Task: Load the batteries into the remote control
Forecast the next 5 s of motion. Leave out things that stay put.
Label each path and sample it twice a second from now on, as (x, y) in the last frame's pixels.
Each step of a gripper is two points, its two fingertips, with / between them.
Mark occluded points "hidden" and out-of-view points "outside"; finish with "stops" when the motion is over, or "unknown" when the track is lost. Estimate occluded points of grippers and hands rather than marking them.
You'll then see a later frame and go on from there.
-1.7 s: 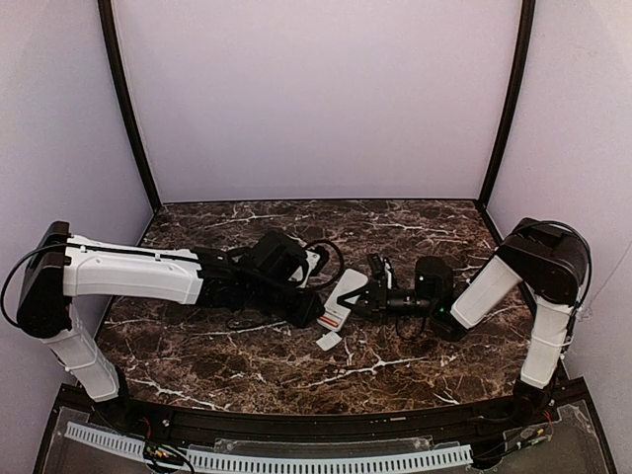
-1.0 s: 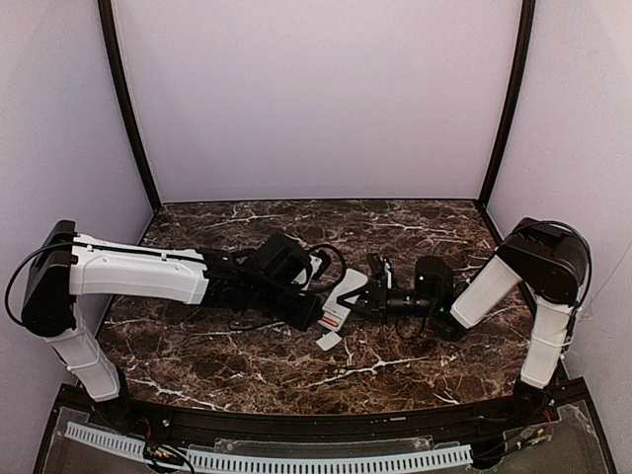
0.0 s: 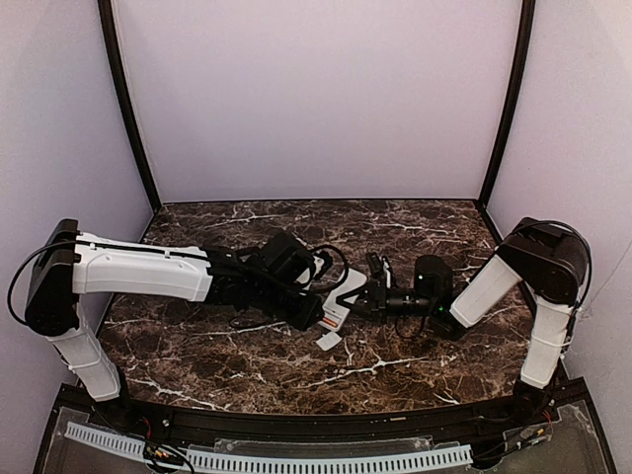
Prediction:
white remote control: (342, 299) (342, 299) (342, 299) (342, 300) (343, 303) (343, 304) (343, 305) (344, 298) (344, 285) stops
robot's left gripper: (313, 311)/(322, 316) (316, 310)/(321, 313) (318, 312)/(322, 314) (320, 315)/(323, 317) (322, 320)/(325, 322) (325, 326)/(328, 328) (336, 332)/(338, 334) (311, 306)/(326, 315) (310, 295)/(330, 307) (322, 305)/(335, 312) (323, 309)/(335, 314)
robot's right gripper: (337, 301)/(339, 303) (337, 300)/(338, 303) (337, 300)/(338, 302) (337, 301)/(338, 303) (338, 305)/(339, 307) (340, 310)/(341, 312) (340, 309)/(341, 312) (340, 300)/(340, 302) (340, 285)/(341, 286) stops

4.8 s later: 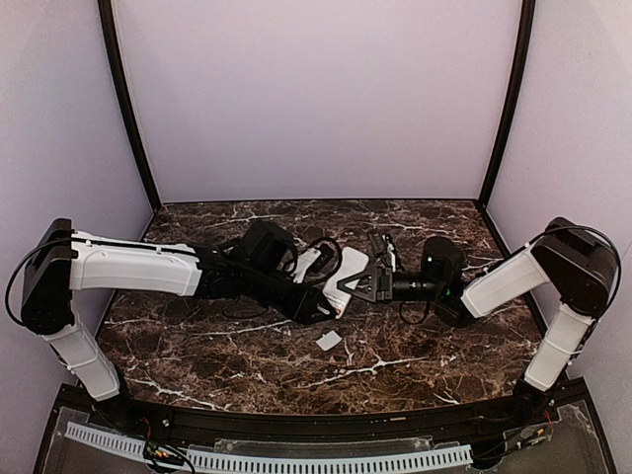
white remote control: (344, 281) (344, 282) (344, 282) (351, 279) (362, 278) (363, 284) (361, 285) (360, 292) (360, 295) (360, 299) (348, 303)
robot's left gripper: (323, 308)/(334, 314) (325, 308)/(337, 313) (327, 310)/(336, 313) (294, 282)/(313, 288) (230, 250)/(246, 254) (232, 263)/(243, 267) (239, 271)/(242, 272) (258, 280)/(261, 282) (262, 289)/(267, 292) (279, 290)/(281, 292) (336, 300)/(337, 303)
robot's right gripper: (338, 285)/(339, 286) (337, 285)/(338, 286) (338, 286)/(338, 287) (348, 280)/(349, 282) (360, 279)/(361, 281) (361, 285)/(362, 287) (359, 287)/(360, 289) (358, 293)/(359, 294) (358, 297)/(360, 298) (358, 300)/(359, 302) (345, 306)/(347, 308)

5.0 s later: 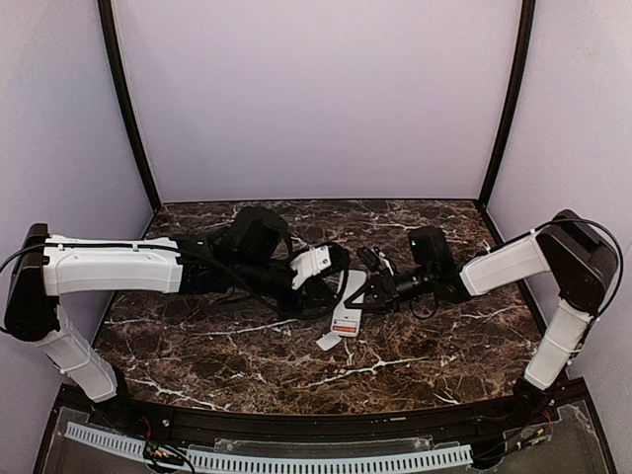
white remote control: (349, 303) (343, 306) (343, 306) (343, 305) (343, 304) (340, 299) (338, 291) stops
robot's left gripper: (333, 296)/(334, 300) (351, 320)/(351, 325) (347, 320)/(347, 324) (343, 319)/(343, 326) (341, 314)/(341, 339) (300, 244)/(325, 281) (311, 296)/(334, 309) (324, 309)/(341, 313) (328, 306)/(343, 309) stops
robot's right gripper: (346, 305)/(347, 308) (341, 307)/(341, 310) (340, 308)/(341, 311) (340, 308)/(341, 311) (339, 306)/(340, 309) (338, 301)/(339, 303) (335, 291)/(336, 294) stops

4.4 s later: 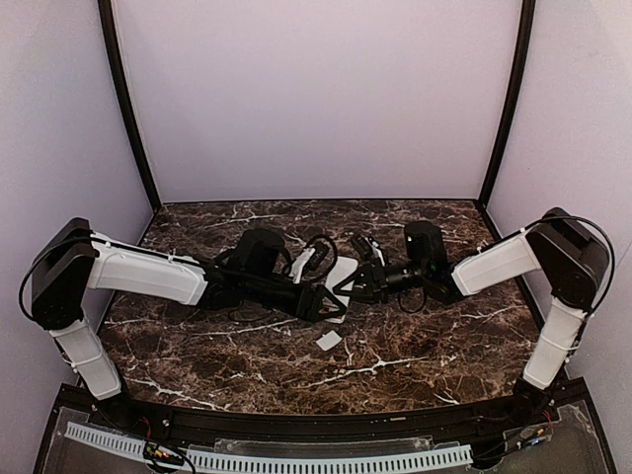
white remote control: (339, 289) (339, 287) (339, 285) (339, 285) (340, 284) (340, 284) (340, 284) (340, 283) (340, 282) (341, 276) (342, 277)
robot's left gripper: (329, 307)/(345, 311) (331, 308)/(342, 311) (331, 305)/(343, 308) (330, 308)/(339, 310) (329, 307)/(337, 308) (328, 307)/(339, 308) (333, 306)/(342, 306) (333, 306)/(339, 306) (329, 305)/(339, 305) (342, 301)/(344, 300) (338, 304)/(343, 303)
robot's right gripper: (335, 291)/(336, 293) (335, 290)/(336, 292) (335, 287)/(336, 289) (335, 287)/(336, 290) (335, 287)/(336, 289) (336, 286)/(337, 288) (336, 286)/(336, 288) (336, 286)/(336, 288) stops

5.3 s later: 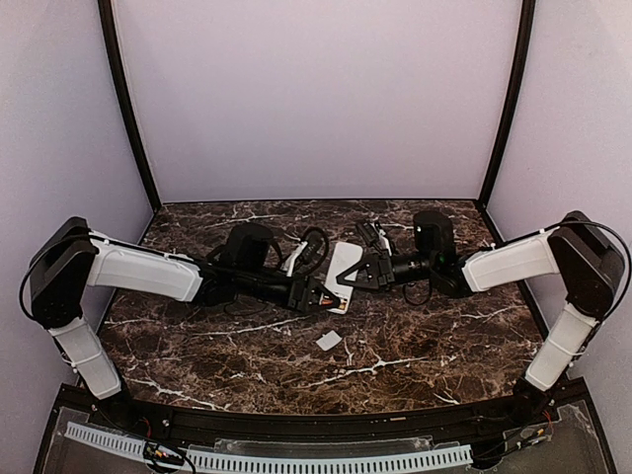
white remote control: (343, 277) (345, 278) (351, 274) (355, 269) (357, 269) (347, 267) (332, 269) (326, 293) (320, 300) stops
robot's left gripper: (328, 301)/(337, 302) (328, 298)/(332, 299) (313, 288)/(331, 292) (329, 276)/(358, 294) (335, 277)/(361, 293) (339, 284)/(356, 299) (314, 274)/(324, 291) (304, 303)/(312, 319) (301, 302)/(308, 318) (298, 298)/(306, 318) (296, 274)/(308, 298)
robot's right gripper: (338, 281)/(338, 282) (339, 280)/(339, 282) (347, 276)/(348, 278) (351, 272)/(353, 274) (350, 272)/(352, 274) (357, 271)/(364, 279) (382, 276)/(391, 286) (385, 281)/(392, 290) (383, 282)/(391, 292) (384, 282)/(391, 292) (396, 269)/(408, 271)

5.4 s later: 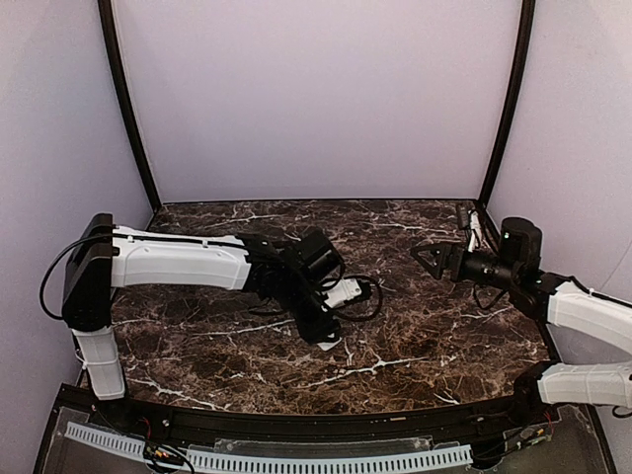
small white battery cover: (329, 341) hidden hidden (341, 284) (337, 289) (330, 283) (330, 285) (333, 288) (330, 265) (326, 283) (335, 291)
robot's left gripper: (327, 319)/(336, 339) (330, 342)/(336, 354) (336, 345)/(337, 346) (343, 306)/(343, 306) (330, 292)/(329, 292) (320, 283)/(319, 284) (322, 286)/(320, 286) (333, 280)/(308, 293) (296, 215)/(296, 267) (295, 262)/(296, 312) (312, 280)/(310, 324)
robot's right gripper: (412, 250)/(433, 249) (413, 258)/(435, 256) (409, 266)/(429, 261) (402, 264)/(407, 250) (390, 277)/(373, 244) (362, 296)/(342, 267) (342, 298)/(328, 279) (333, 296)/(332, 294) (332, 271)/(331, 270) (327, 288)/(327, 288) (323, 297)/(323, 297)

